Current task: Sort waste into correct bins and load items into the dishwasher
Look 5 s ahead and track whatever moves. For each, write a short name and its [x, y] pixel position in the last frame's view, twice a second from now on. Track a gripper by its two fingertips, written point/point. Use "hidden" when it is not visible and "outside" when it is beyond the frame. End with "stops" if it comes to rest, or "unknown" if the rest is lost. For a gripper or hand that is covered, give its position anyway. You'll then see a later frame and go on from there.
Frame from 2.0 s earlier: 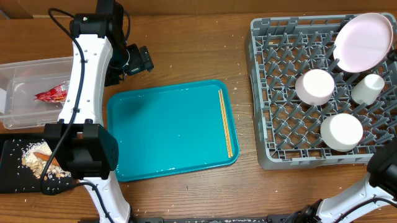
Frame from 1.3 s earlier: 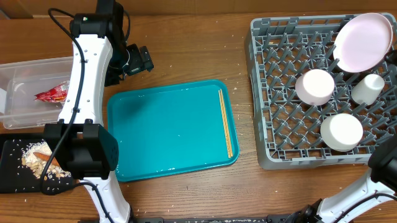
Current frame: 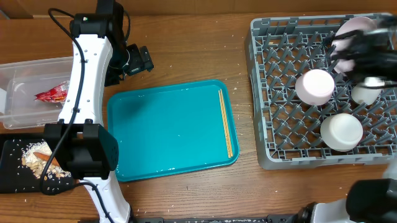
wooden chopstick: [225, 124] [225, 124] [225, 124] [225, 124] [222, 124] [217, 125] [217, 125] [217, 125] [217, 125] [214, 126] [211, 127]
robot's right gripper: [310, 52]/[318, 64] [219, 93]/[249, 95] [209, 113]/[232, 112] [205, 118]/[225, 117] [206, 121]/[225, 121] [206, 124]/[223, 124] [210, 120]/[228, 121] [196, 123]/[215, 122] [199, 125]/[219, 123] [200, 124]/[219, 122] [202, 125]/[216, 123]

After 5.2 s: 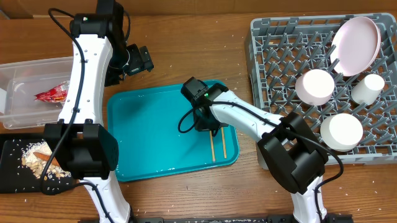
wooden chopstick: [210, 128] [237, 91] [275, 54] [275, 59] hidden hidden hidden hidden hidden hidden hidden
wooden chopstick: [222, 124] [222, 124] [222, 124] [222, 124] [222, 124] [222, 124] [222, 124] [223, 125] [230, 119] [262, 75] [275, 59]
robot's right gripper: [210, 125]/[211, 125] [226, 84]/[226, 84] [286, 53]/[286, 53] [261, 61]/[282, 62] [243, 70]/[260, 72] [210, 105]/[231, 102] [216, 124]/[229, 124] [222, 125]/[224, 125] [227, 126]/[227, 126] [273, 54]/[273, 54] [274, 60]/[277, 60]

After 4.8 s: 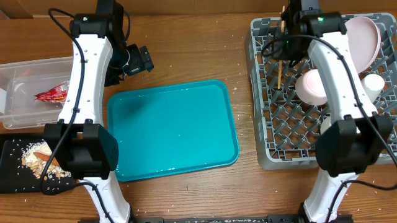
wooden chopstick: [281, 48] [265, 75] [267, 78] stops
robot's right gripper: [279, 56]/[279, 56] [266, 62]/[284, 62] [278, 73]/[290, 75] [286, 99]/[299, 102] [270, 130]/[301, 139] [258, 133]/[288, 141] [251, 128]/[280, 136] [249, 124]/[277, 126] [257, 139]/[283, 133] [269, 133]/[296, 128] [274, 130]/[301, 125]

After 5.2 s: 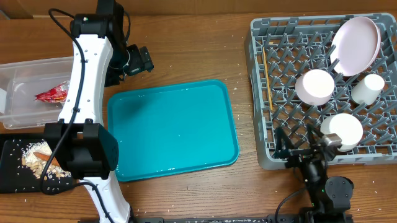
robot's left gripper: [121, 82]/[149, 70] [121, 82]/[149, 70] [121, 82]/[149, 70] [121, 82]/[149, 70] [121, 82]/[149, 70] [121, 83]/[149, 70] [145, 72]/[176, 68] [160, 88]/[190, 95] [146, 118]/[176, 123] [122, 137]/[151, 134] [123, 140]/[151, 138]
robot's right gripper: [280, 127]/[308, 124] [294, 123]/[322, 126] [294, 123]/[323, 125] [301, 122]/[330, 128] stops

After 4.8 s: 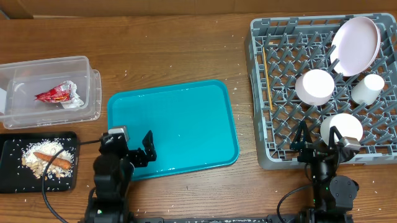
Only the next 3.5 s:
robot's left gripper: [122, 135]/[151, 132] [116, 137]/[145, 134] [101, 134]/[132, 129] [97, 135]/[128, 129] stops

